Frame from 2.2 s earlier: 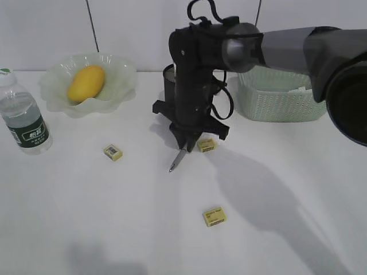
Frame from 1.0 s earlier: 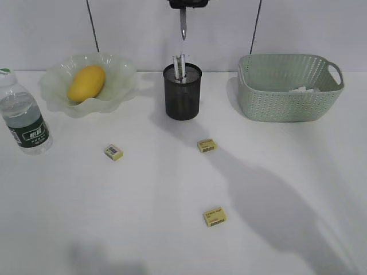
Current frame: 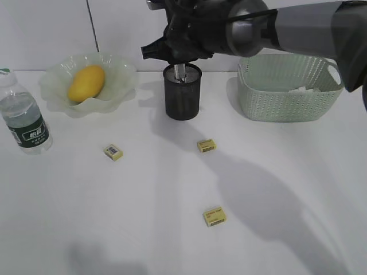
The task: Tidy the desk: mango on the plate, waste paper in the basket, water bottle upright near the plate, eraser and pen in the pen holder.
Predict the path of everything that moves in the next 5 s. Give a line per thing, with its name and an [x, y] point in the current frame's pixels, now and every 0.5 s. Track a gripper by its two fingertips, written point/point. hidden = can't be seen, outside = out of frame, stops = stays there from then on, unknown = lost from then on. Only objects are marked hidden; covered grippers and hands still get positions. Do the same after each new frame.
silver-white pen: [182, 71] [184, 80] [189, 83] stops
robot's right gripper: [176, 51]/[182, 50] [177, 60]/[185, 58] [175, 56]/[195, 51] [181, 49]/[203, 40] [202, 53]/[225, 40] [255, 109]/[284, 86] outside outside stops

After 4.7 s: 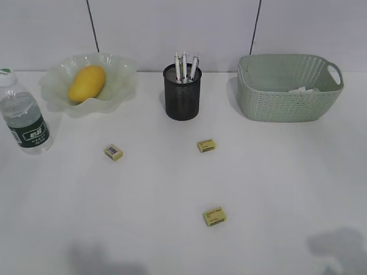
robot's left gripper: outside outside outside outside/[8, 104] [59, 115]/[87, 126] [82, 131]/[105, 144] [99, 138]/[119, 151] [100, 147]/[118, 161] [104, 148]/[113, 155] [107, 136]/[117, 143] [142, 62]/[154, 65]

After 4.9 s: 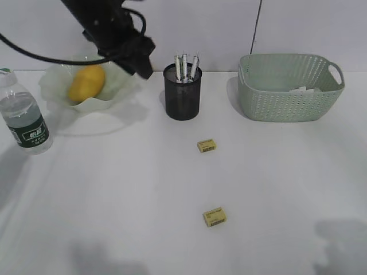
robot's left gripper: [136, 71]/[148, 75] [160, 44]/[173, 44] [173, 61]/[185, 61] [168, 55]/[190, 56] [155, 47]/[177, 51] [99, 33]/[121, 39] [35, 35]/[62, 44] outside outside stops
robot's right gripper: outside outside outside outside outside outside outside outside outside [313, 147]/[344, 138] [257, 160]/[285, 148]

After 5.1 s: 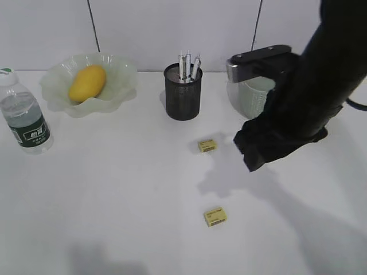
yellow eraser: [206, 146] [206, 146] [206, 146] [206, 146] hidden [207, 146] [208, 146] [210, 139] [203, 78] [186, 57] hidden
robot's right gripper: [251, 163]/[280, 151] [226, 190]/[256, 181] [206, 201]/[234, 192] [204, 208]/[231, 198] [202, 164]/[226, 156] [195, 150]/[217, 142] [198, 152]/[216, 145] [203, 150]/[216, 145] [193, 75]/[208, 71] [177, 57]/[191, 53] [176, 62]/[191, 58]

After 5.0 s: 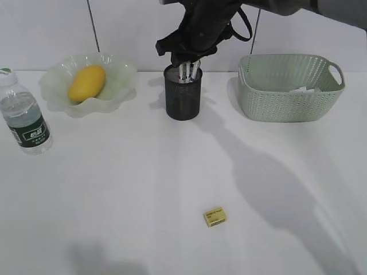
robot's left gripper: outside outside outside outside outside outside [6, 61]/[26, 69] [144, 121]/[161, 146] [199, 174]/[214, 203] [212, 192]/[227, 219] [210, 202]/[224, 227]
robot's right gripper: [175, 62]/[190, 58] [173, 67]/[199, 60] [203, 67]/[229, 56] [234, 34]/[264, 21] [306, 90]/[338, 70] outside outside stops

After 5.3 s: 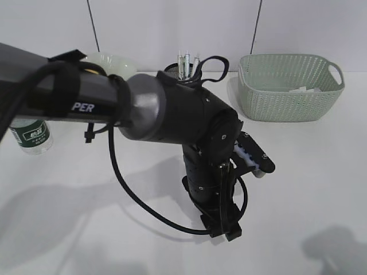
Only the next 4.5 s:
robot's left gripper: [206, 205]/[219, 229] [211, 209]/[218, 221] [210, 193]/[216, 204] [194, 77]/[202, 84] [163, 41]/[172, 44] [175, 60]/[183, 62] [173, 64]/[190, 68] [164, 33]/[184, 38] [95, 26]/[119, 35] [8, 33]/[36, 44]

